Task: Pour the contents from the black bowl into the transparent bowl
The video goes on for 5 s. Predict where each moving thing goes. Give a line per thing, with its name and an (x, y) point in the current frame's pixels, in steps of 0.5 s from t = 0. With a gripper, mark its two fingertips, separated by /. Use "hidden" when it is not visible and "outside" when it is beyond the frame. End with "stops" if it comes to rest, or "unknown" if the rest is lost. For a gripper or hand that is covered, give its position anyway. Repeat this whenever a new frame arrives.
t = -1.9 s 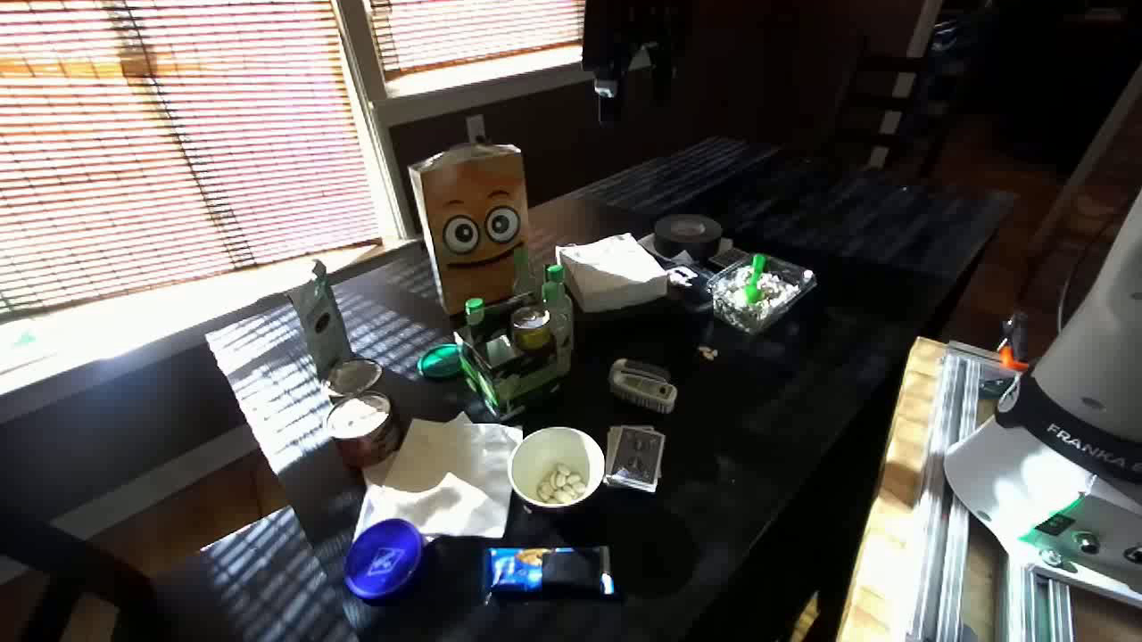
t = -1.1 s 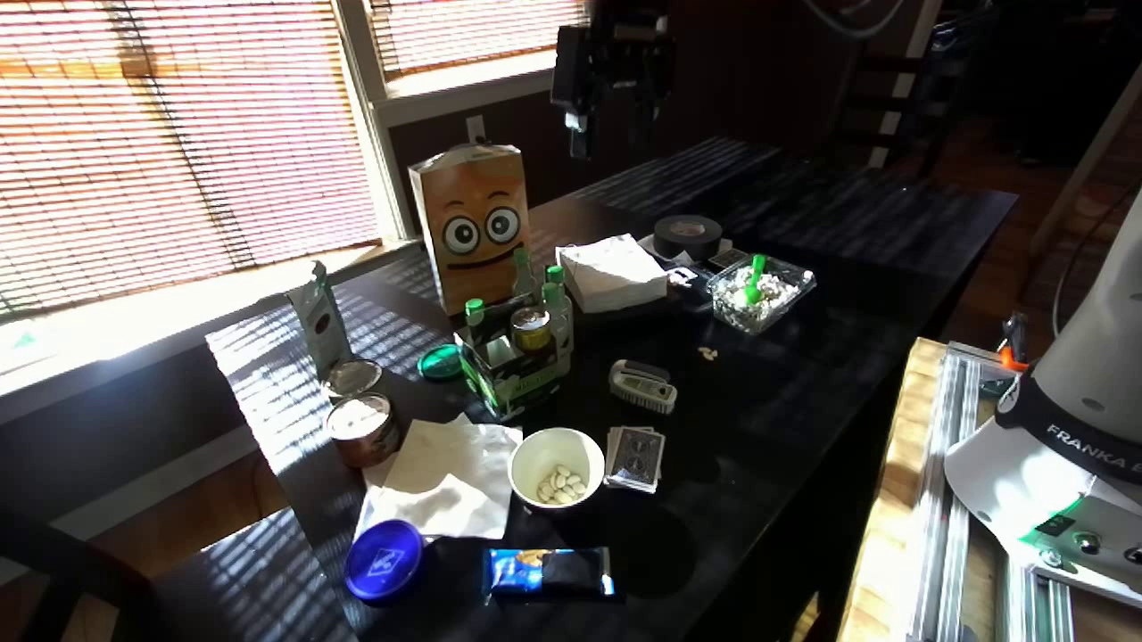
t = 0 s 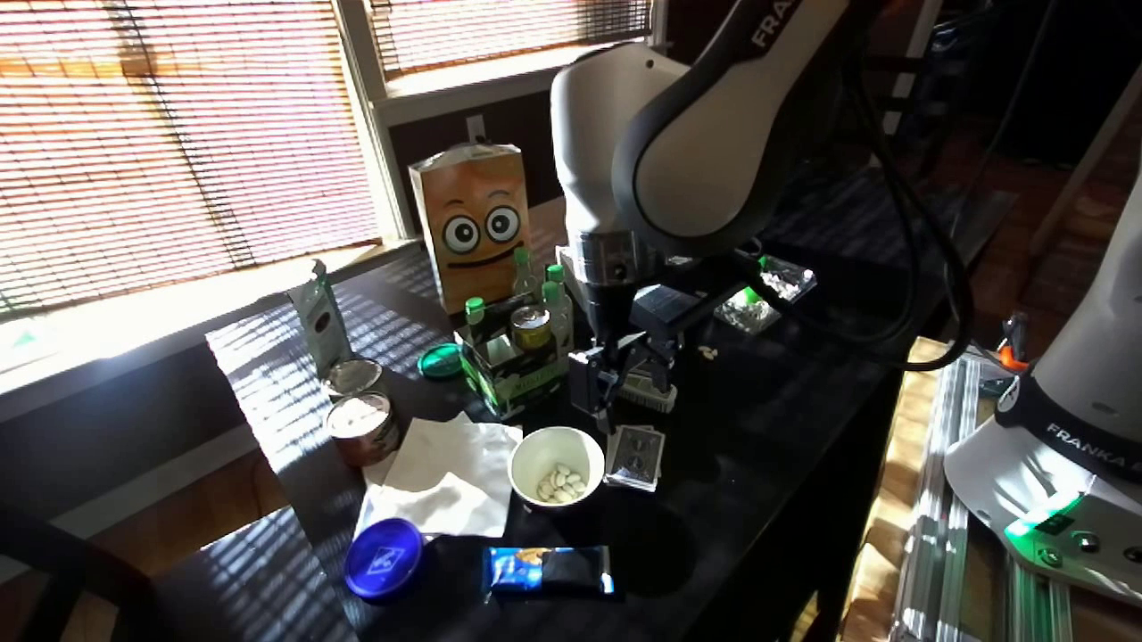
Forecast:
black bowl with white interior: (557, 469) (557, 469) (557, 469) (545, 468) (540, 456) (566, 415) (596, 369) (631, 316) (658, 269) (688, 237) (695, 237)
pile of small white pieces: (560, 485) (560, 485) (560, 485) (548, 484) (542, 472) (569, 430) (599, 383) (633, 328) hidden hidden hidden
gripper: (658, 388)/(608, 427) (613, 397)/(565, 428) (594, 439)/(563, 460) (567, 449)/(561, 453) (565, 443)/(562, 446) (610, 399)/(606, 401) (618, 375)/(613, 377) (662, 312)/(658, 312) (691, 274)/(687, 273) (723, 234)/(719, 232) (730, 230)/(725, 229)

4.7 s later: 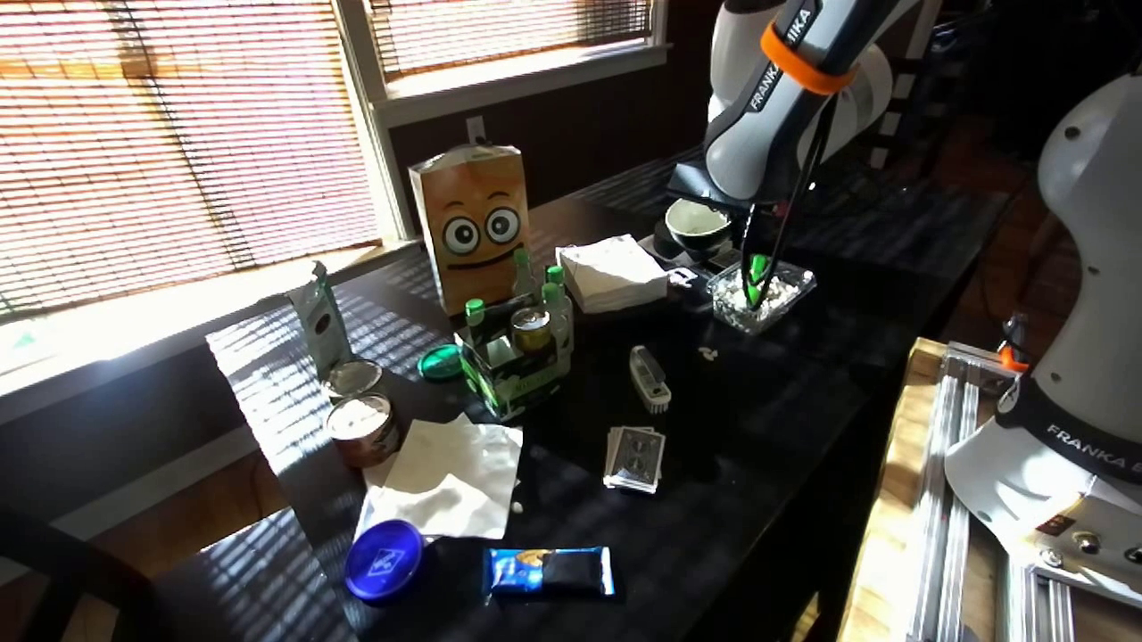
black bowl with white interior: (698, 226) (694, 242) (690, 258) (683, 265) (682, 264) (682, 264) (682, 264) (684, 265) (702, 262) (735, 241) hidden
gripper: (734, 226)/(729, 225) (736, 240)/(731, 239) (736, 258)/(731, 258) (721, 263)/(717, 262) (722, 263)/(717, 262) (722, 263)/(717, 262) (722, 263)/(717, 262) (722, 265)/(717, 264) (741, 265)/(737, 263) (787, 235)/(782, 233) (815, 222)/(810, 221)

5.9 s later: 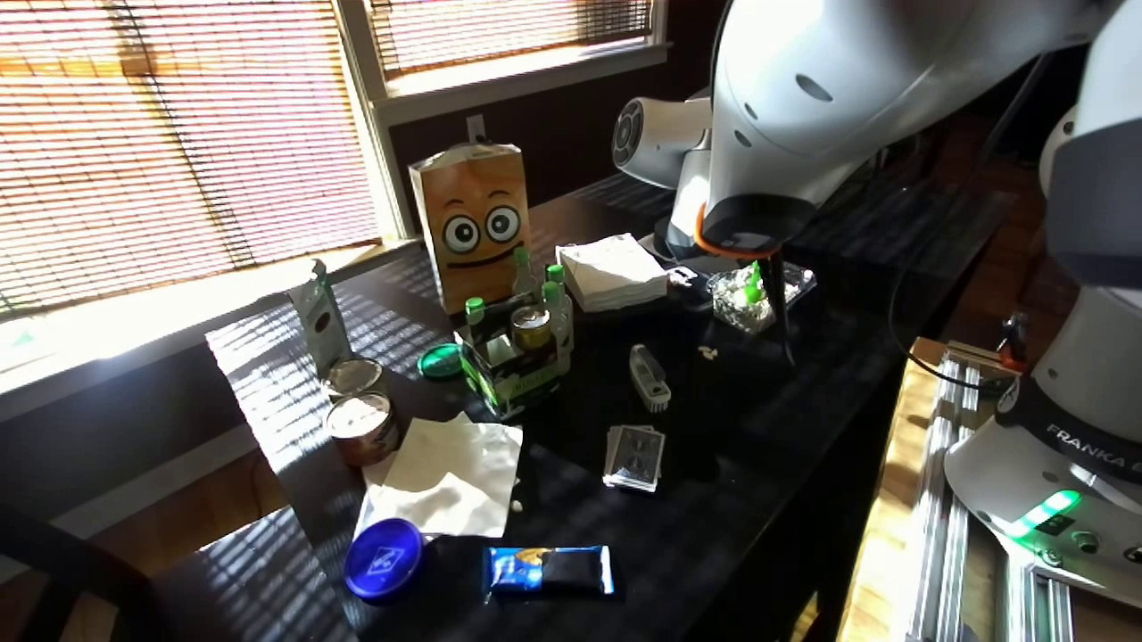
black bowl with white interior: hidden hidden hidden hidden hidden hidden hidden (784, 218) (795, 201) (781, 208) (732, 232)
gripper: (810, 191)/(805, 192) (818, 182)/(814, 184) (804, 178)/(800, 179) (800, 168)/(797, 171) (791, 162)/(789, 165) (778, 165)/(777, 169) (773, 170)/(772, 174) (794, 176)/(793, 179) (822, 159)/(819, 163) (827, 167)/(823, 171) (800, 190)/(796, 194)

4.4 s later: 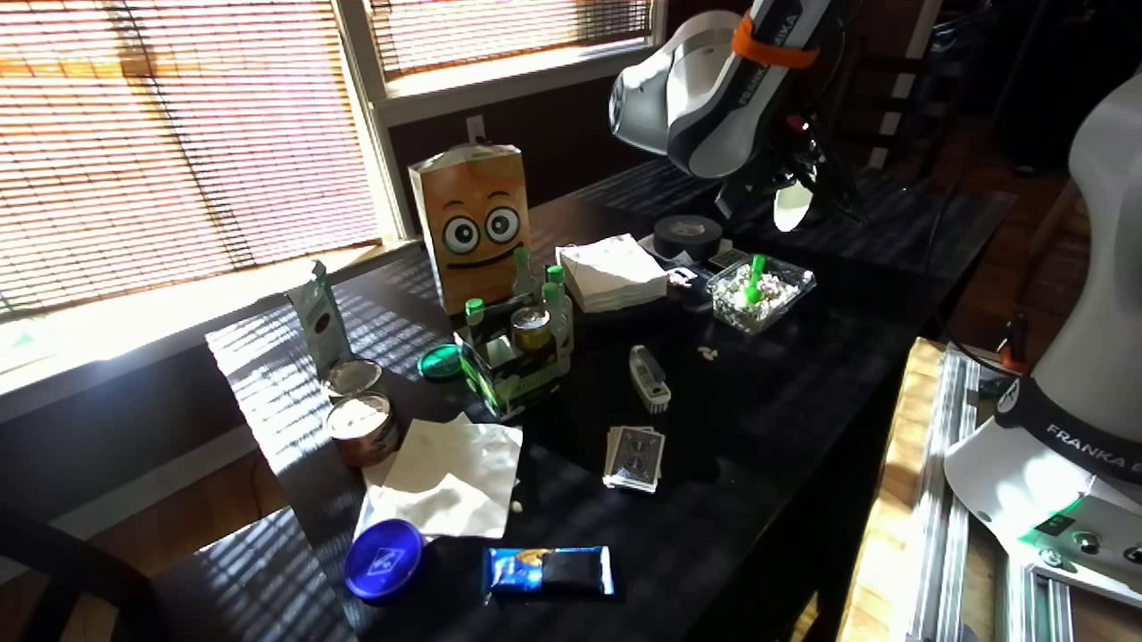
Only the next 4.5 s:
black bowl with white interior: (790, 203) (742, 228) (693, 252) (644, 285) (640, 309) (587, 351) (553, 436) (555, 444) (562, 429) (558, 434)
gripper: (827, 164)/(823, 168) (811, 184)/(806, 187) (734, 232)/(729, 234) (678, 272)/(673, 274) (680, 286)/(676, 288) (620, 333)/(616, 334) (582, 446)/(578, 449) (580, 424)/(576, 426) (586, 402)/(583, 405) (583, 407)/(580, 410)

